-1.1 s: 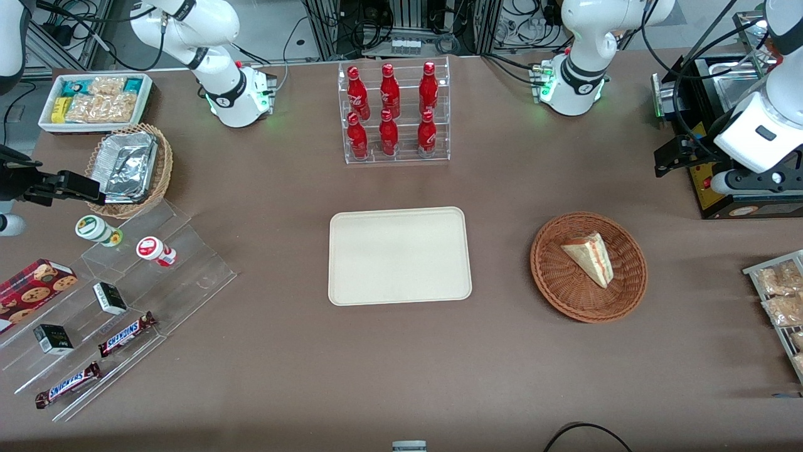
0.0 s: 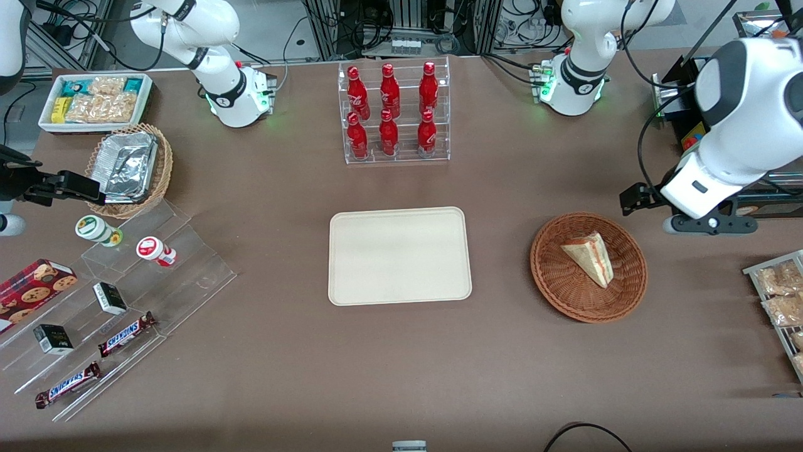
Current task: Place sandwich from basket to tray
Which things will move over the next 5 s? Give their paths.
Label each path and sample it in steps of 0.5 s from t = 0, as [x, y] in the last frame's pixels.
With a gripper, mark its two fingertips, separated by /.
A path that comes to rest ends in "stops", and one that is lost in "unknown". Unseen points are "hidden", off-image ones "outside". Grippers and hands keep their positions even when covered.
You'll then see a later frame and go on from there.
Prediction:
triangular sandwich: [591, 257] [591, 257] [591, 257] [591, 257] [591, 257] [591, 257] [592, 257] [594, 256] [596, 255] [556, 258] [504, 259]
gripper: [626, 211]/[671, 212] [609, 228]/[650, 228] [597, 239]/[633, 232] [589, 251]/[618, 234] [588, 258]/[612, 236] [584, 259]/[607, 237] [579, 262]/[601, 240] [581, 255]/[592, 244] [589, 246]/[597, 240] [559, 246]/[565, 242] [495, 246]/[502, 244]

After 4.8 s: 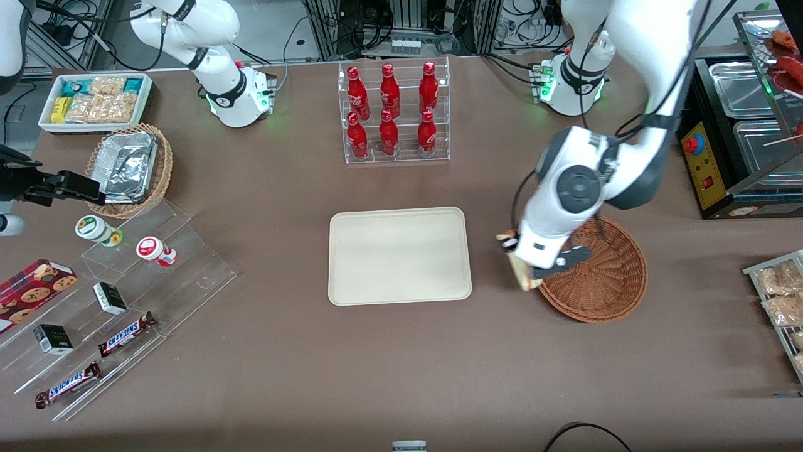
triangular sandwich: [522, 260] [467, 258] [422, 257] [406, 257] [404, 257] [403, 256] [400, 253] hidden [399, 252] stops
gripper: [518, 247]/[524, 244] [456, 244]/[463, 243] [417, 241]/[424, 240] [401, 246]/[408, 245] [402, 247]/[409, 246] [395, 241]/[405, 240] [383, 244]/[415, 239] [391, 255]/[427, 247] [422, 261]/[462, 255] [499, 270]/[542, 262] [574, 255]/[618, 252]

